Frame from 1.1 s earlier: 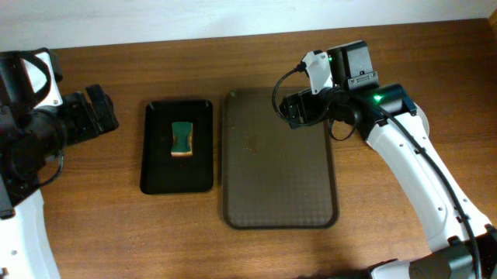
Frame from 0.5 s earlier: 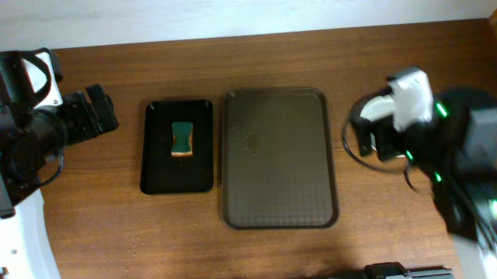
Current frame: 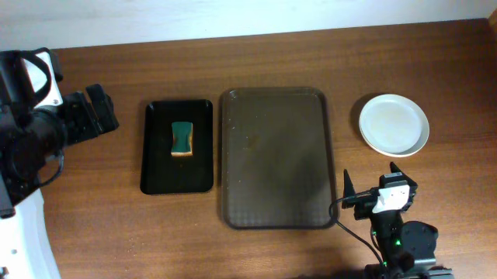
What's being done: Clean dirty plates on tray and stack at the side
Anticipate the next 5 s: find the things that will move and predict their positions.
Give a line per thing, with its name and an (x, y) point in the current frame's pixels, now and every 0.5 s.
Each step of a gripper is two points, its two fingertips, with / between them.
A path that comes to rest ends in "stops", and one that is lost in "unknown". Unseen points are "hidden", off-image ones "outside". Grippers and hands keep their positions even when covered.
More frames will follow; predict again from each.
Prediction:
robot's left gripper: (56, 120)/(109, 102) (56, 120)/(109, 102) (35, 121)/(92, 101) (77, 181)/(125, 168) (117, 188)/(157, 180) stops

